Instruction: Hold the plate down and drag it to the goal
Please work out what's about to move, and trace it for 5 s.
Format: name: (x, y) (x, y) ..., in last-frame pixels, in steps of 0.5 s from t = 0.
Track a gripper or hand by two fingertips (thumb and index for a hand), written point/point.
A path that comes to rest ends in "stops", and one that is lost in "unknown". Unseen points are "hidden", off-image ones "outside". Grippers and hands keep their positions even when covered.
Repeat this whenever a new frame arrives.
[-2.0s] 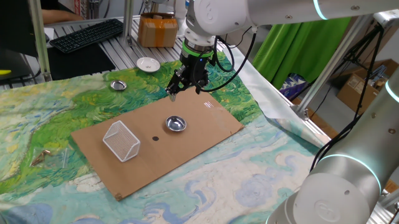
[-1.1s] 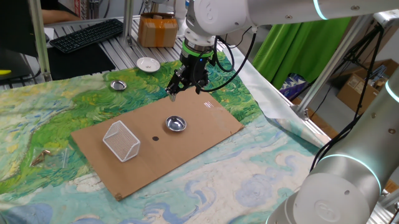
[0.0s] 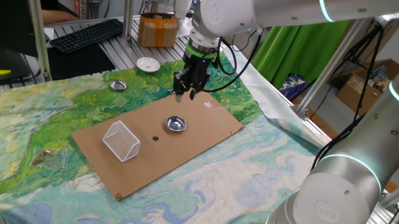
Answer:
gripper: (177, 100)/(191, 98) (181, 100)/(186, 99) (181, 100)/(186, 99) (181, 100)/(186, 99) (181, 101)/(186, 100) (181, 101)/(185, 100) (183, 100)/(183, 100) (183, 100)/(183, 100) (179, 103)/(179, 103) (176, 107)/(176, 107) (174, 111)/(174, 111)

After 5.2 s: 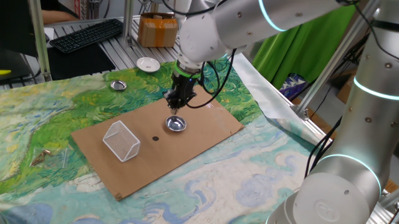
human hand: outside outside (49, 20)/(46, 24) (56, 14)/(57, 17) stops
gripper: (173, 112)/(173, 112) (174, 115)/(174, 115) (175, 117)/(175, 117) (175, 119)/(175, 119) (175, 121)/(175, 121) stops

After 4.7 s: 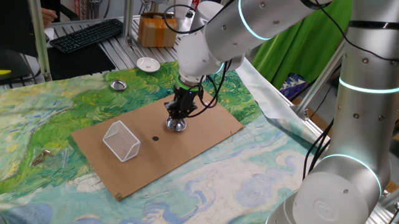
small shiny metal plate: (176, 124) (176, 124) (176, 124) (174, 125) (172, 126) (170, 126) (168, 127) (166, 129) (163, 131) (160, 134) (157, 136)
gripper: (175, 123)/(175, 123) (175, 123)/(175, 123) (175, 124)/(175, 124) (174, 124)/(174, 124) (171, 125)/(171, 125) (168, 127)/(168, 127) (163, 128)/(163, 128) (160, 131)/(160, 131) (157, 133)/(157, 133) (154, 135)/(154, 135) (150, 137)/(150, 137)

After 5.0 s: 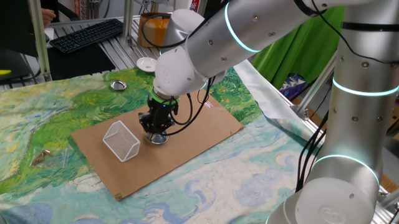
small shiny metal plate: (157, 136) (154, 139) (152, 140) (151, 141) (151, 141) (151, 141) (151, 141) (151, 141) (152, 141) stops
gripper: (150, 137)/(150, 137) (147, 140)/(147, 140) (146, 142)/(146, 142) (145, 142)/(145, 142) (145, 142)/(145, 142) (147, 140)/(147, 140) (151, 138)/(151, 138) (153, 139)/(153, 139) (151, 139)/(155, 139) stops

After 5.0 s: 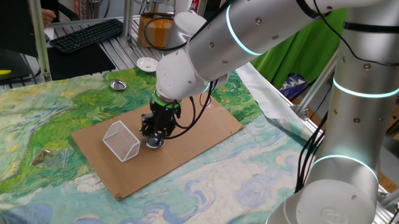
small shiny metal plate: (154, 140) (152, 141) (150, 142) (148, 143) stops
gripper: (147, 140)/(158, 140) (146, 140)/(157, 141) (143, 142)/(154, 143) (141, 143)/(152, 144) (139, 143)/(150, 145) (138, 143)/(149, 144) (138, 142)/(149, 144) (138, 142)/(149, 143) (139, 142)/(150, 143) (141, 142)/(146, 143) (144, 143)/(144, 143)

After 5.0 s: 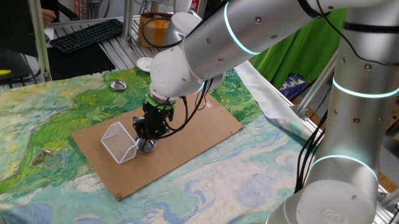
gripper: (144, 143)/(144, 143) (144, 144)/(144, 144) (143, 145)/(143, 145) (143, 145)/(143, 145) (143, 145)/(143, 145) (143, 145)/(143, 145) (143, 145)/(143, 145) (143, 145)/(143, 145) (143, 145)/(143, 145) (140, 147)/(140, 147) (137, 148)/(137, 148)

